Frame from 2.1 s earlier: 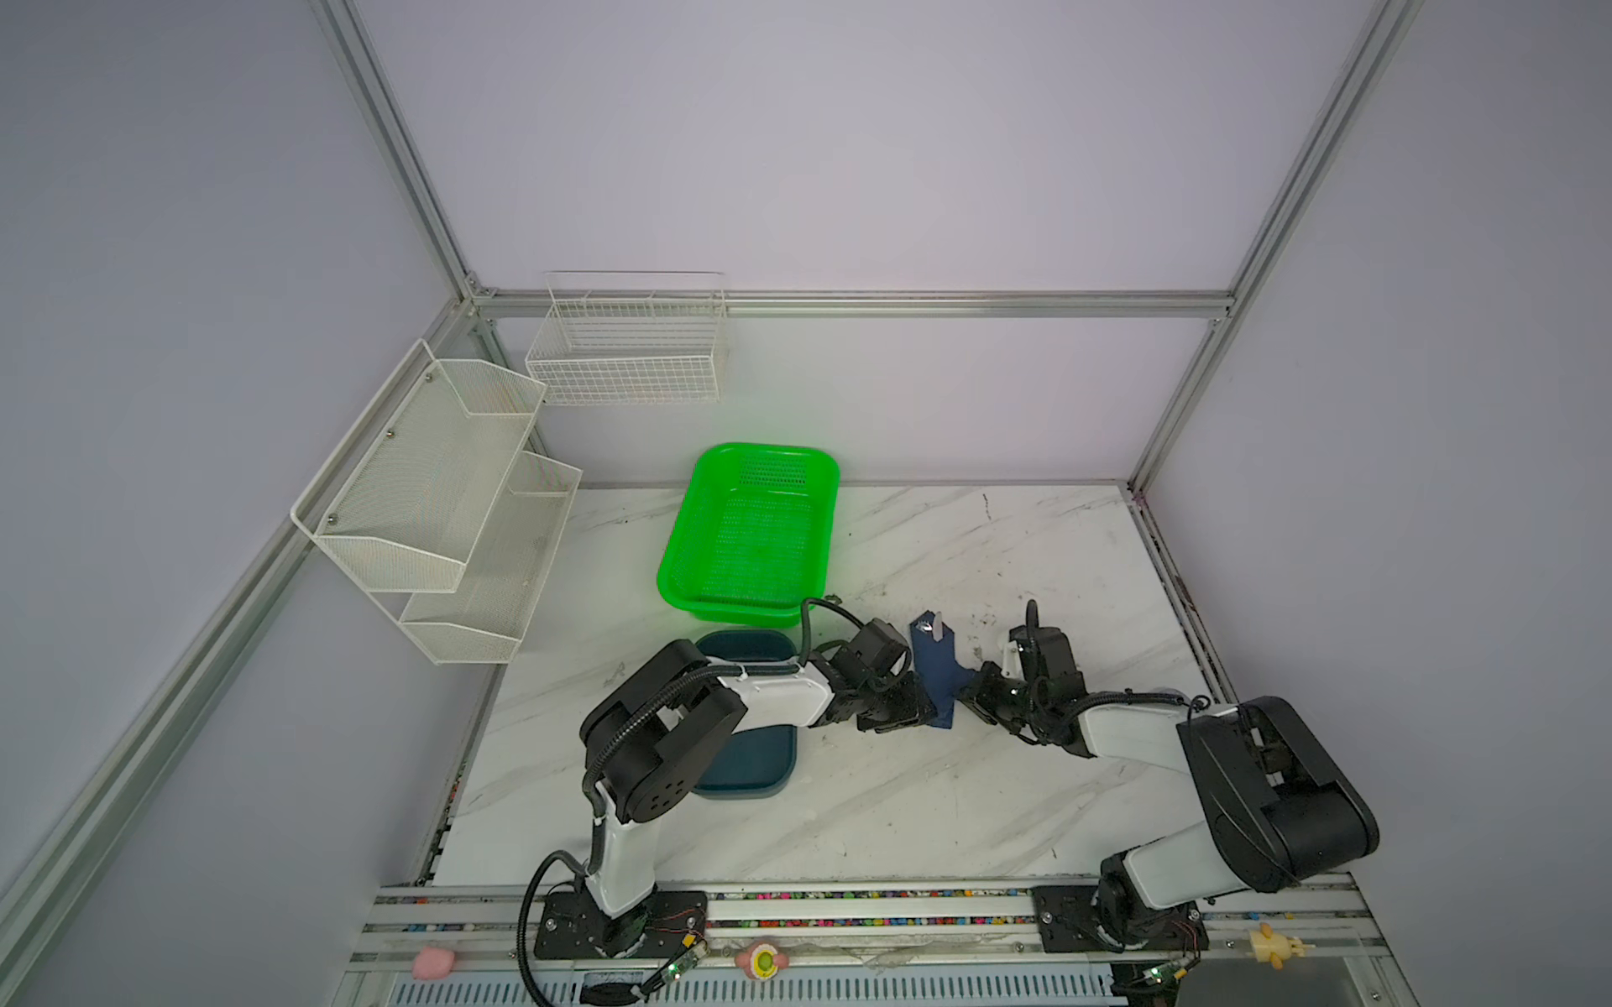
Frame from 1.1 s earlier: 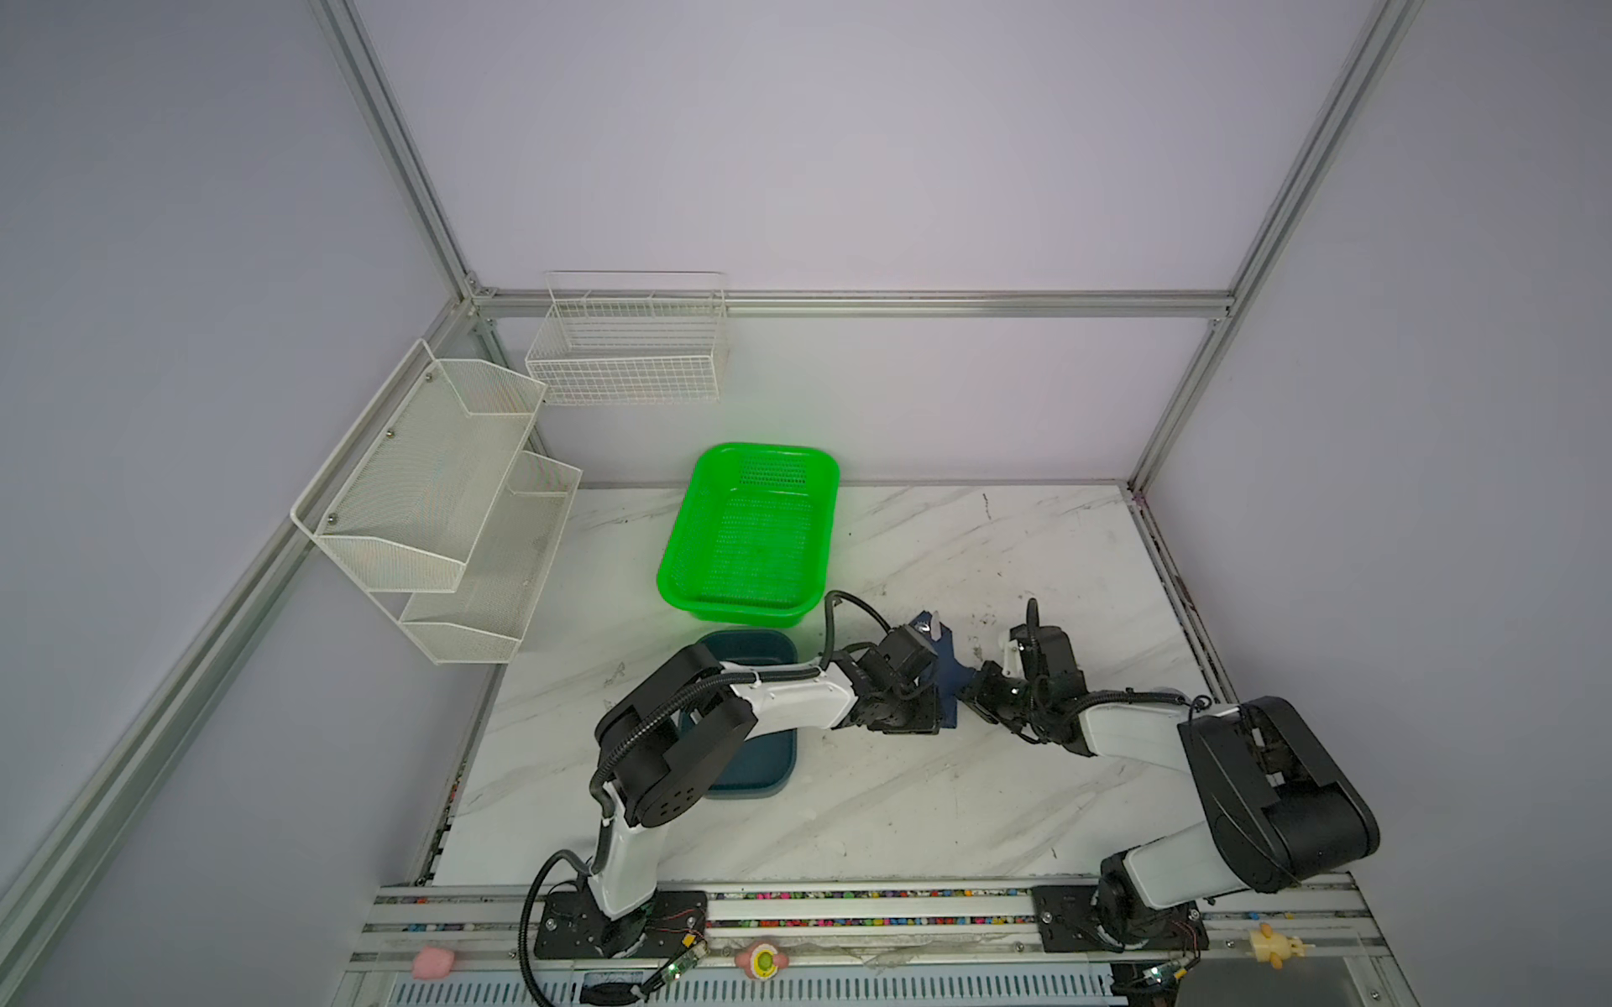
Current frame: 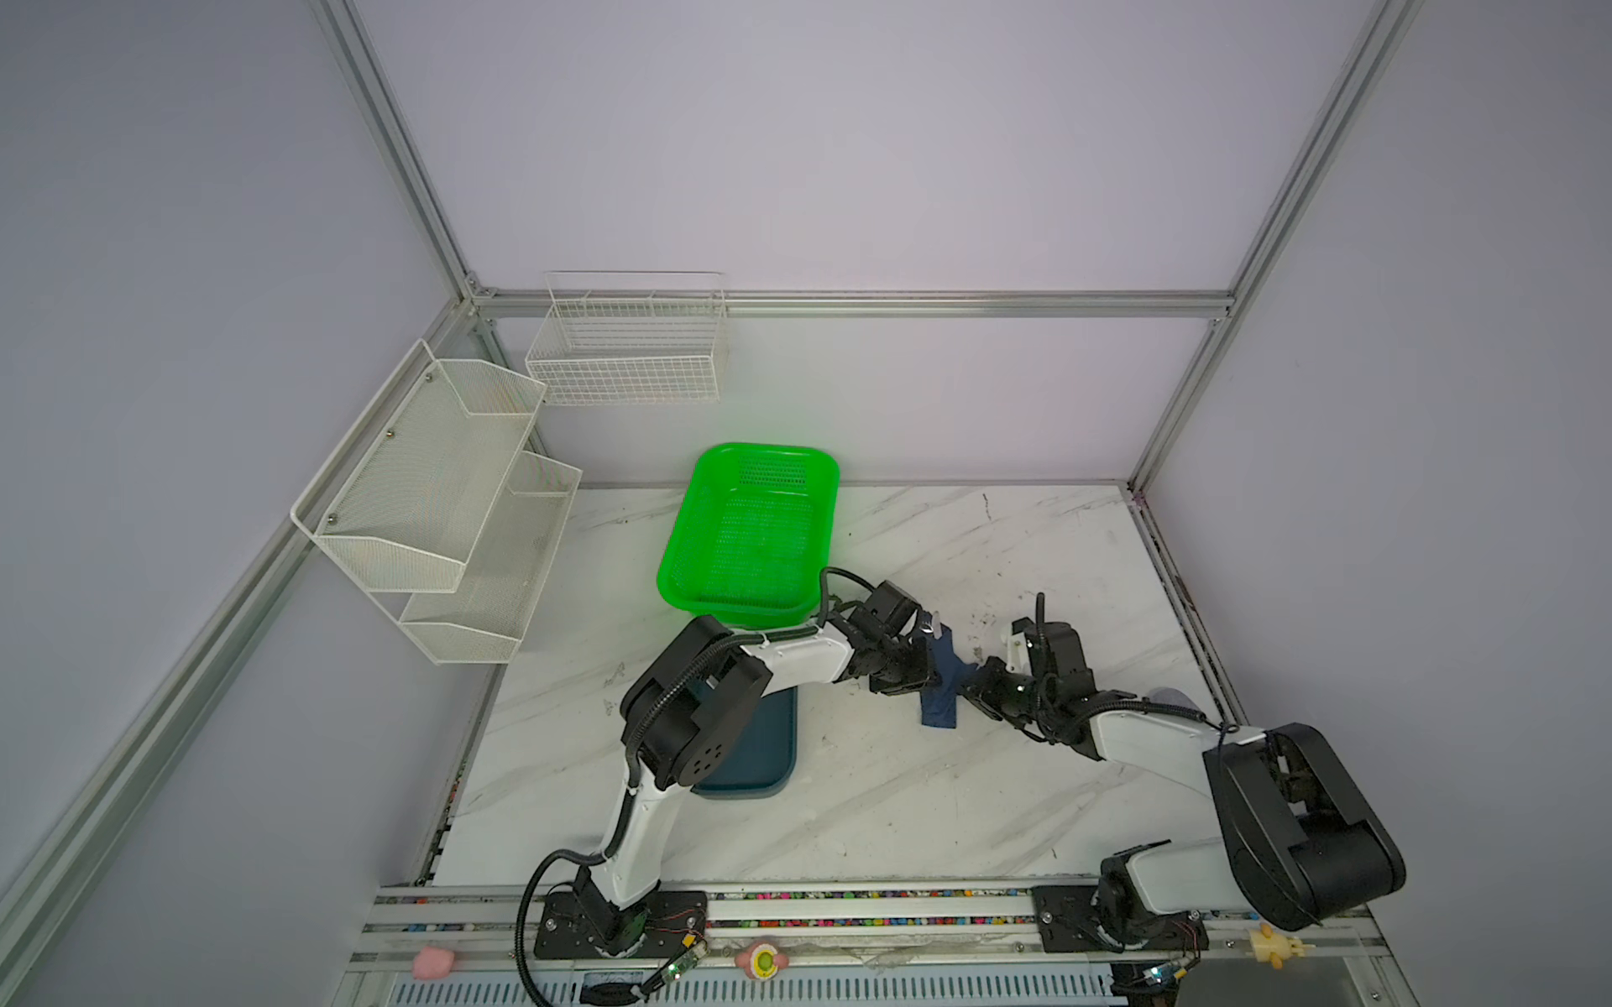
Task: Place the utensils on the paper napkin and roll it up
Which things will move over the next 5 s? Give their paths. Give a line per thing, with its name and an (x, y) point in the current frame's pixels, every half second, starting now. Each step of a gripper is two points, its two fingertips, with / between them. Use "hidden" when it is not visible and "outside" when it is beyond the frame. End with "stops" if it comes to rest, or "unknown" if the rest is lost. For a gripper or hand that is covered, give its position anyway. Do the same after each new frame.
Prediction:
robot's left gripper: (931, 684)/(942, 682) (931, 684)/(943, 682) (931, 683)/(942, 681) (912, 664)/(932, 658) (906, 676)/(925, 670) (926, 682)/(943, 676) (931, 684)/(945, 679) (931, 684)/(944, 679) (931, 684)/(943, 680) (902, 674)/(924, 671) (863, 609)/(894, 612)
robot's right gripper: (956, 683)/(959, 686) (947, 674)/(966, 689) (943, 675)/(958, 689) (953, 685)/(957, 688) (956, 685)/(960, 689) (958, 687)/(962, 690) (953, 677)/(965, 689) (945, 666)/(957, 678) (941, 665)/(947, 671) (941, 668)/(943, 670) (944, 648)/(945, 649)

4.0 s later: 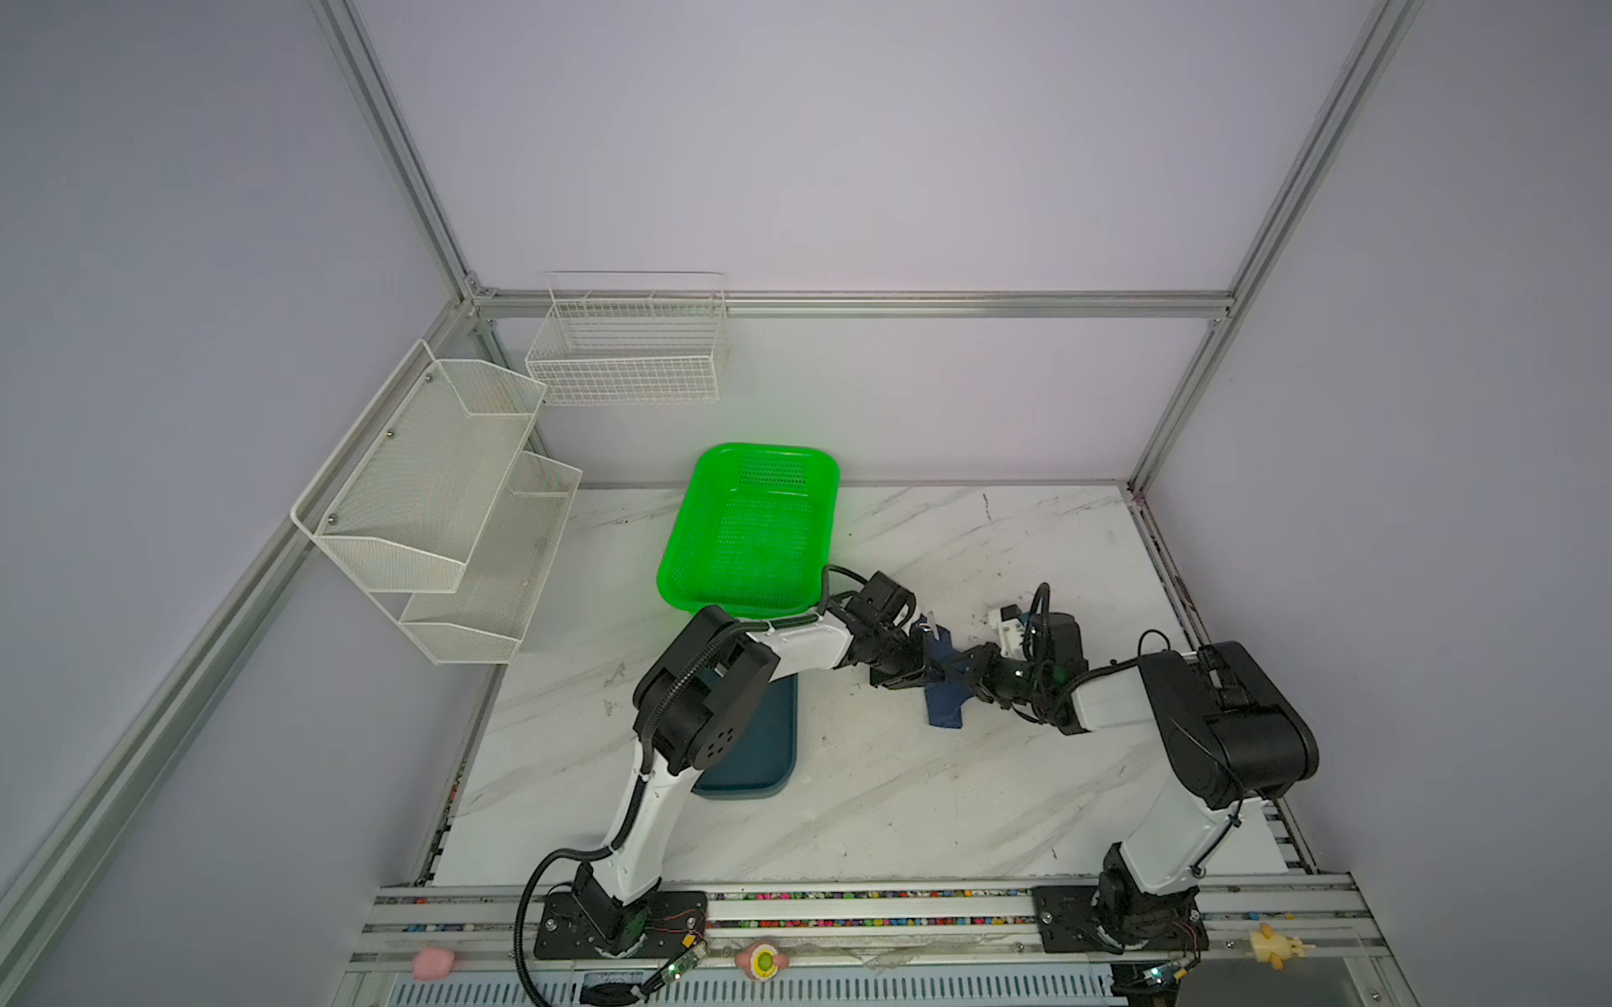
blue napkin roll with utensils: (944, 672) (946, 663) (947, 654) (948, 634) (951, 596) (955, 571) (955, 564) (957, 554) stops
robot's left gripper: (931, 684)/(943, 680) (902, 674)/(924, 671) (863, 609)/(894, 612) (849, 600)/(891, 602) (878, 592)/(904, 585) (899, 577)/(916, 571) (908, 568)/(923, 562) (917, 558)/(927, 552) (925, 561)/(931, 557) stops
robot's right gripper: (941, 665)/(947, 671) (941, 668)/(943, 670) (944, 648)/(945, 649) (945, 632)/(946, 633) (951, 580)/(951, 580) (956, 568)/(957, 568) (955, 561)/(956, 562) (957, 550)/(957, 551) stops

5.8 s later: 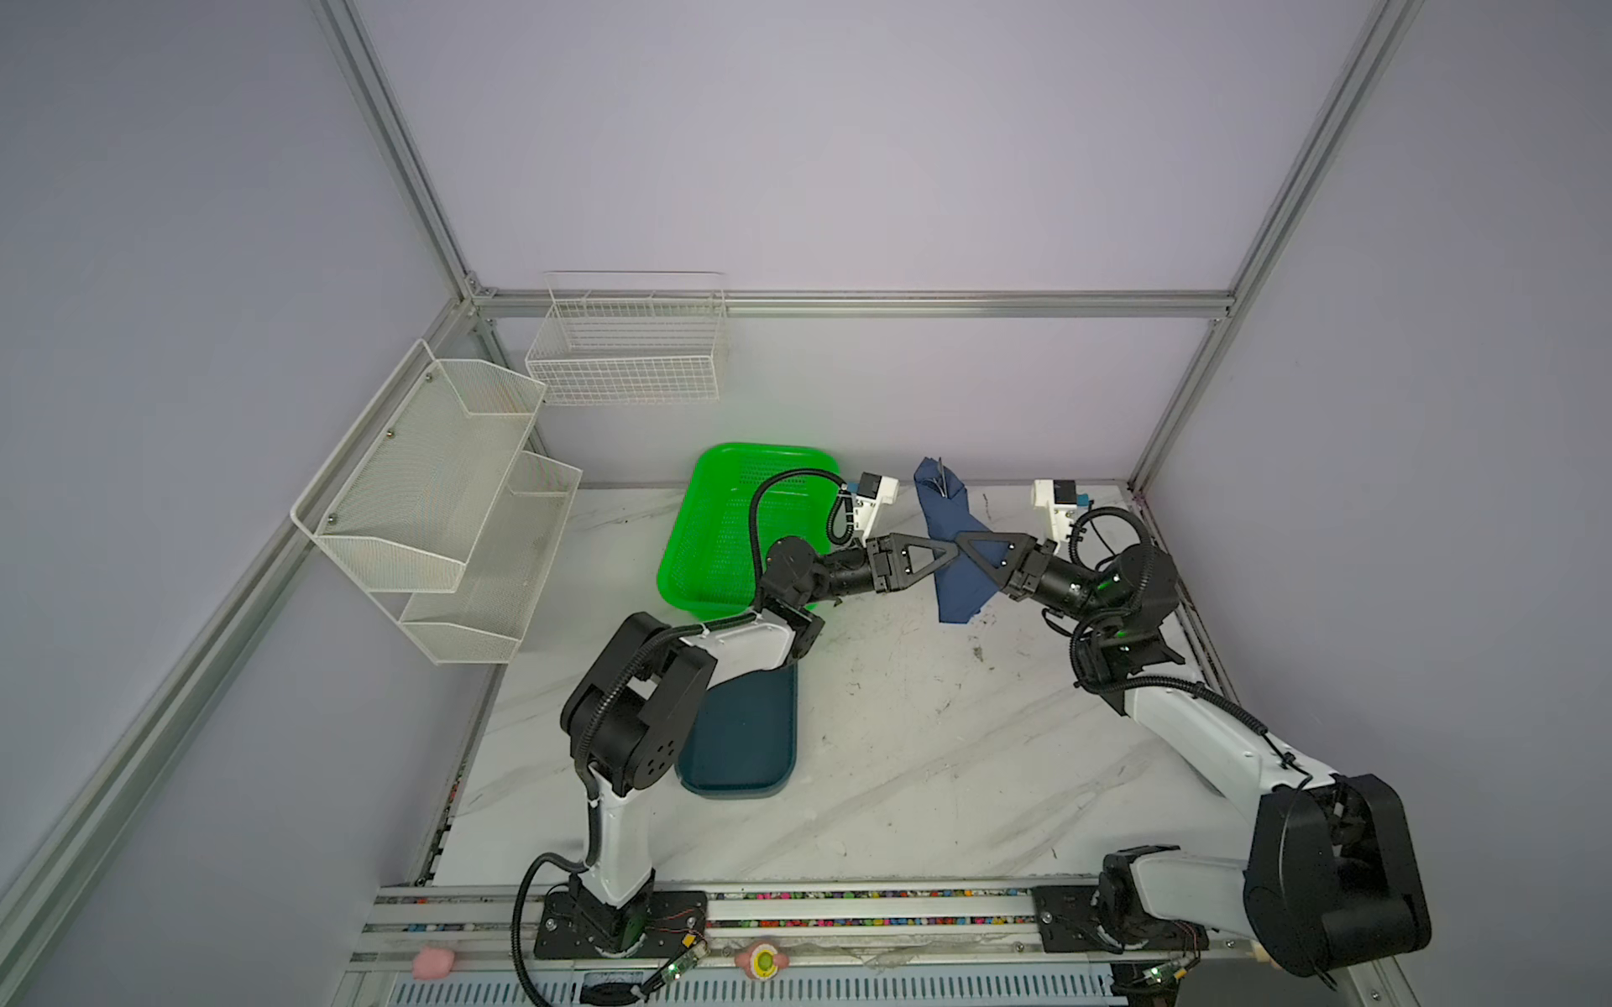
robot's right gripper: (957, 537)/(957, 538) (954, 539)/(954, 540) (956, 537)/(956, 538) (958, 537)/(957, 539) (970, 531)/(974, 537) (1021, 511)/(1033, 522) (1004, 513)/(1010, 518) (958, 533)/(966, 539) (954, 533)/(965, 542) (948, 538)/(959, 549) (937, 541)/(945, 549)

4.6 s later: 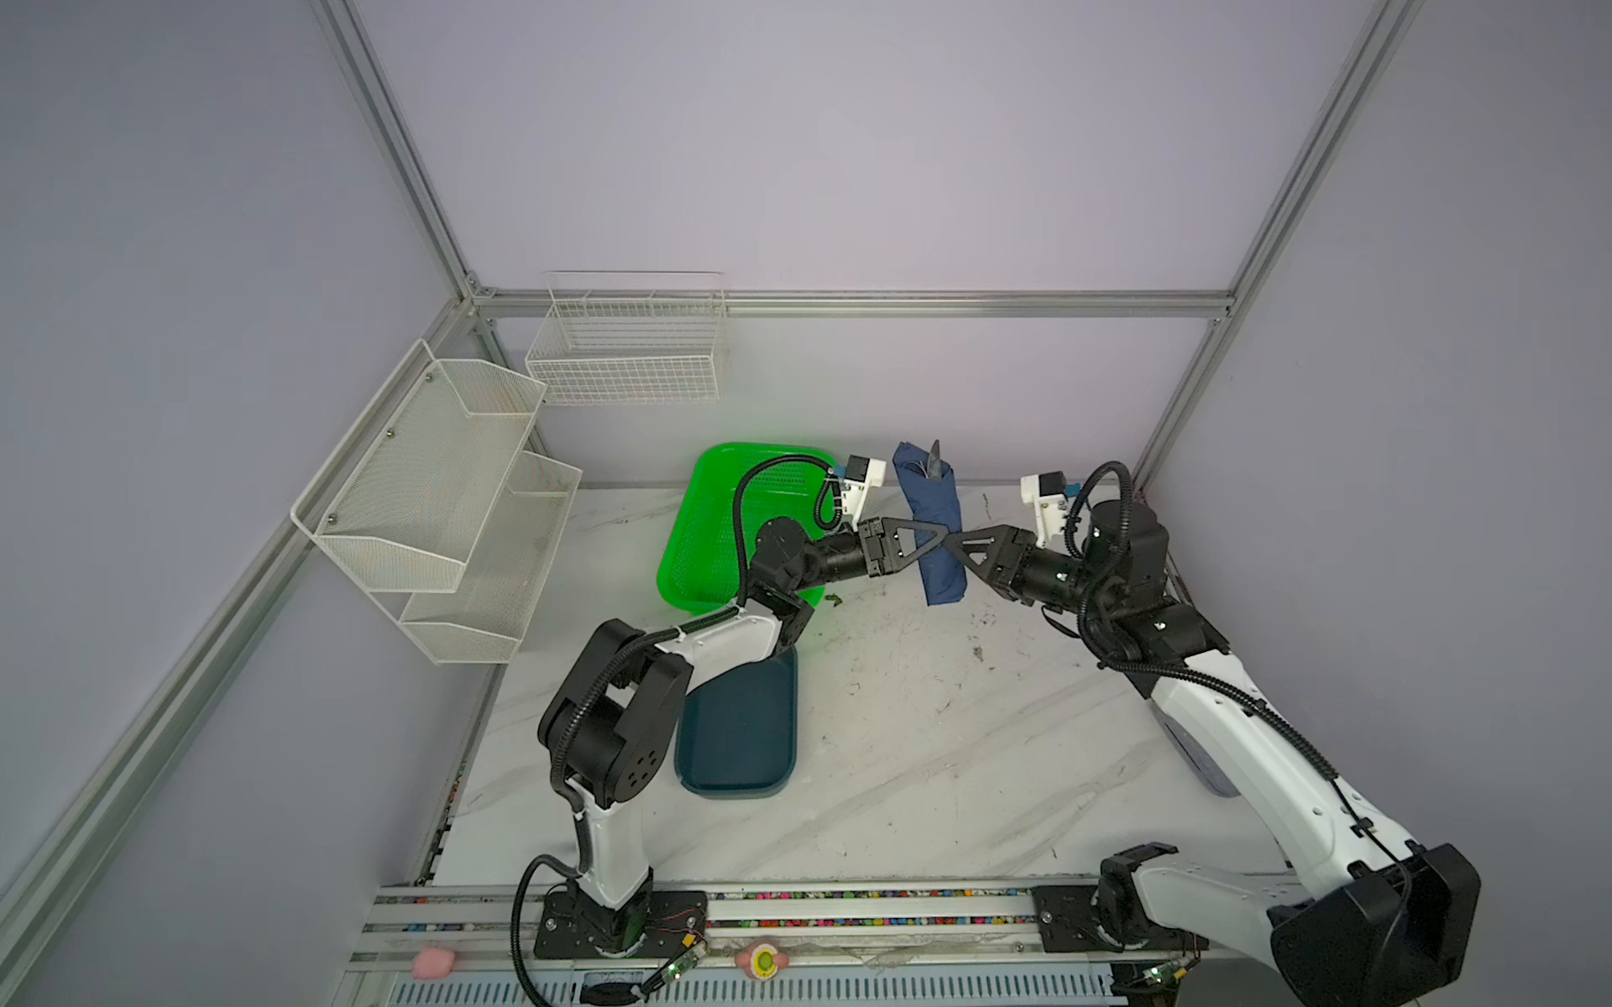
robot's right gripper: (946, 540)/(957, 551) (935, 542)/(943, 549) (931, 549)/(937, 553) (927, 556)/(933, 557) (925, 560)/(930, 561) (925, 565)/(929, 565) stops

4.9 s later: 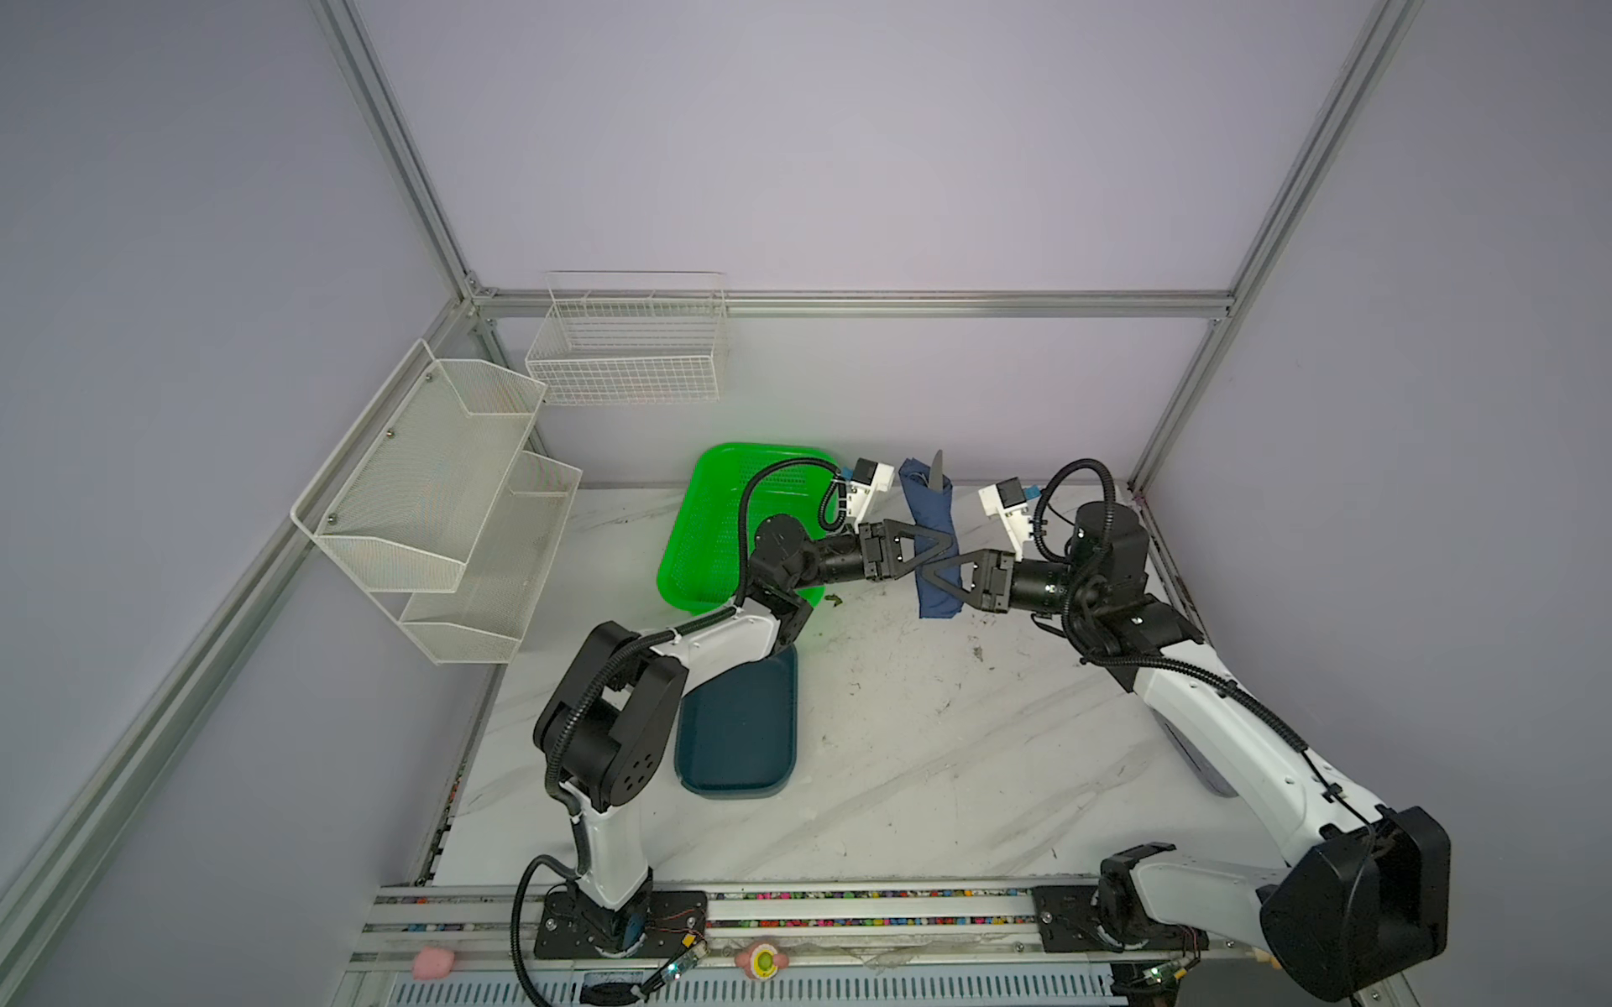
blue napkin roll with utensils: (932, 539) (932, 539) (932, 539) (932, 538) (935, 536) (937, 536) (937, 536) (933, 535) (903, 526) (838, 518) (794, 532)
robot's left gripper: (949, 546)/(951, 542) (953, 539)/(953, 538) (954, 538)/(953, 537) (953, 537)/(953, 537) (953, 534)/(953, 534) (956, 543)/(956, 543) (960, 545)/(961, 544) (960, 544)/(960, 544) (928, 530)/(928, 530) (853, 519)/(854, 519) (810, 543)/(811, 542)

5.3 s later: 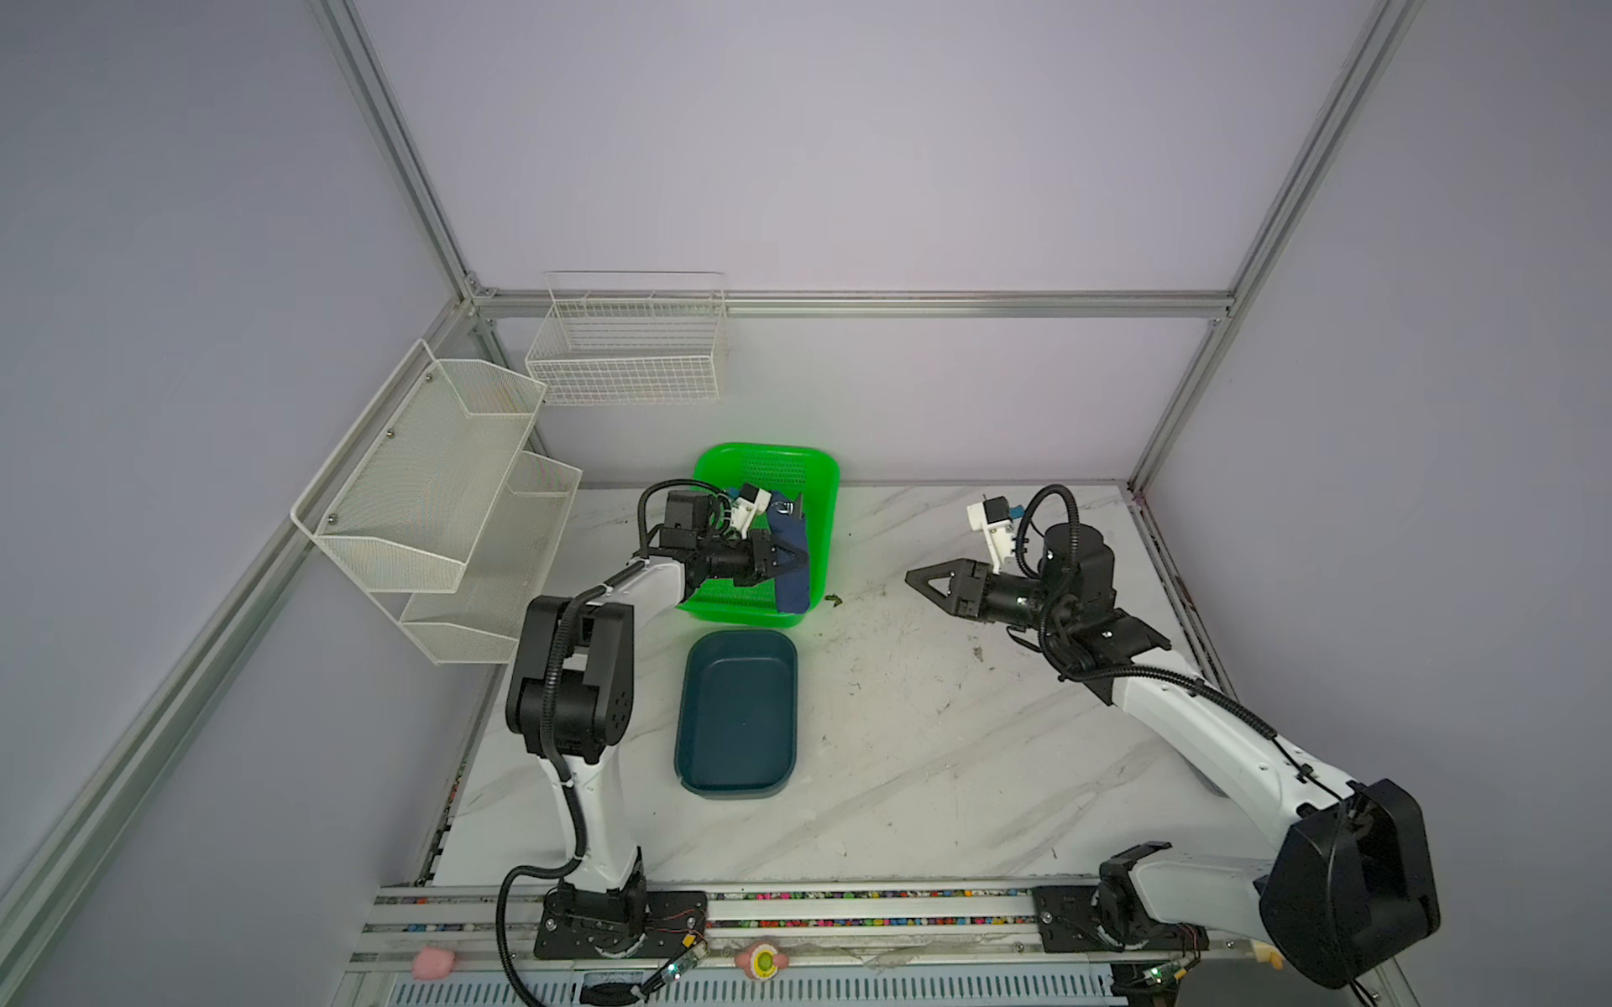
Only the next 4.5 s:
blue napkin roll with utensils: (788, 551) (783, 551) (785, 554) (809, 563) stops
robot's left gripper: (804, 558)/(806, 557) (795, 537)/(796, 536) (794, 554)/(796, 552) (829, 573)/(831, 572) (833, 576)/(835, 574) (839, 566)/(841, 564) (837, 570)/(839, 568) (835, 573)/(841, 566) (828, 573)/(842, 561) (814, 571)/(837, 558)

